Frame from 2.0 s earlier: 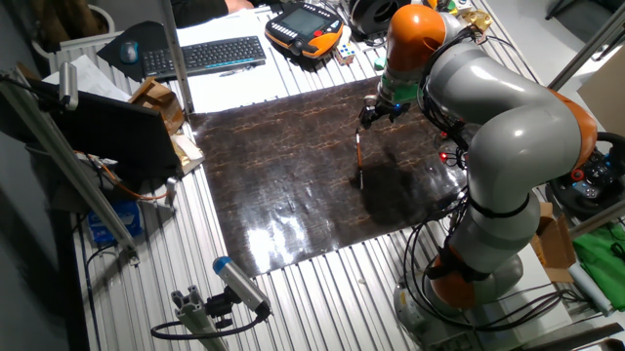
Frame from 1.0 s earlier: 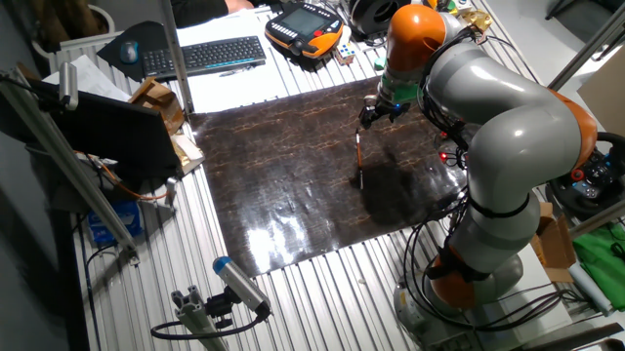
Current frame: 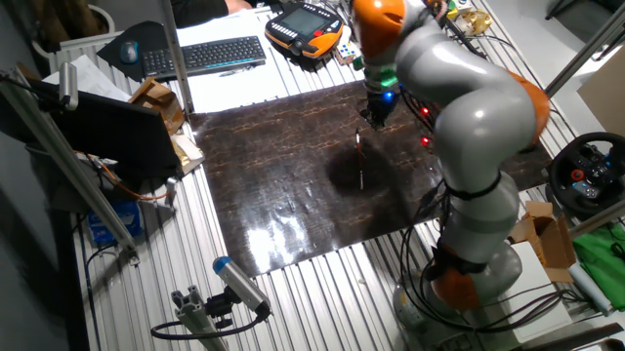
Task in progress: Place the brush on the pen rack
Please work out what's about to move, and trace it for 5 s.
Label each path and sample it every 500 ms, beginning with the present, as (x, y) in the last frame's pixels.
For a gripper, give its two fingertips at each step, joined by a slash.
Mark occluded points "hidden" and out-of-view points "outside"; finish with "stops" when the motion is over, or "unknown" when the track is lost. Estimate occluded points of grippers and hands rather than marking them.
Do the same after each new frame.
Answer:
gripper: (376, 128)/(381, 124) (378, 126)/(378, 126) (378, 126)/(378, 126) (378, 126)/(378, 126) (374, 128)/(374, 128) (359, 136)/(369, 136) (354, 141)/(366, 140) (354, 146)/(365, 145) stops

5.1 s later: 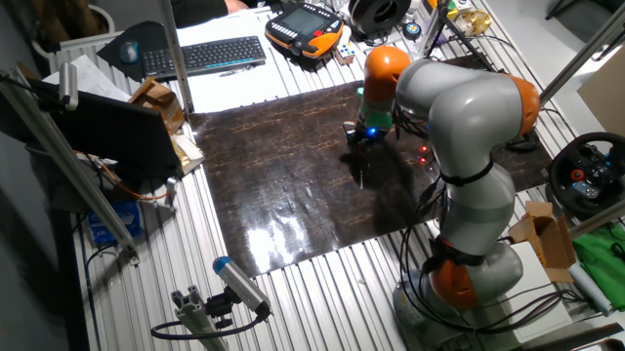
brown calligraphy brush: (359, 159) (359, 159) (361, 159) (362, 159) (364, 158) (365, 156) (372, 147) (381, 139) (390, 130) stops
gripper: (353, 148)/(364, 147) (352, 152)/(362, 152) (352, 154)/(361, 153) (354, 154)/(359, 154) (356, 154)/(358, 154) (358, 151)/(359, 151) (366, 142)/(368, 142) (376, 133)/(377, 133) (387, 125)/(389, 125) (390, 121)/(392, 121) (391, 121)/(392, 121)

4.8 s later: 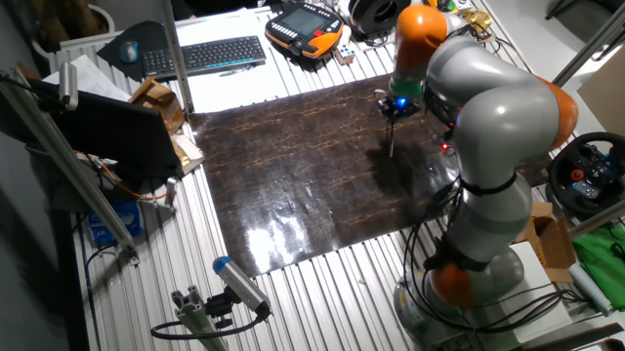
brown calligraphy brush: (393, 128) (390, 130) (391, 129) (394, 126) (414, 124) (424, 119) (426, 117) (429, 114) (432, 112) (441, 111) (452, 112)
gripper: (390, 121)/(392, 121) (391, 120)/(392, 121) (391, 120)/(392, 121) (397, 116)/(398, 116) (417, 112)/(419, 112) (427, 105)/(429, 106) (427, 105)/(428, 105) (427, 105)/(428, 105) (430, 103)/(431, 104) (450, 103)/(451, 103) (457, 104)/(459, 104)

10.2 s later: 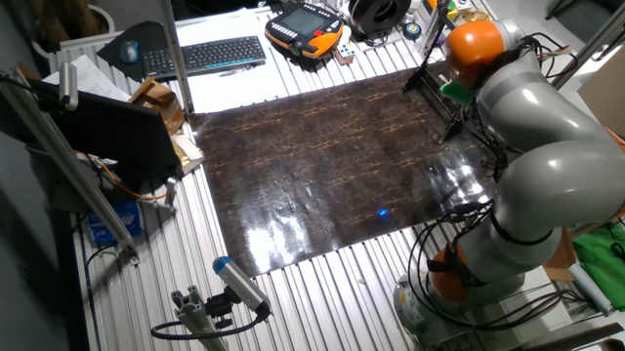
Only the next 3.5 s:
brown calligraphy brush: (453, 120) (454, 118) (454, 117) (456, 117) (459, 108) (459, 102) stops
gripper: (460, 104)/(461, 105) (459, 103)/(461, 104) (460, 102)/(461, 103) (461, 103)/(462, 103) (459, 103)/(462, 104) (457, 102)/(461, 104) (447, 100)/(447, 100) (431, 105)/(431, 105)

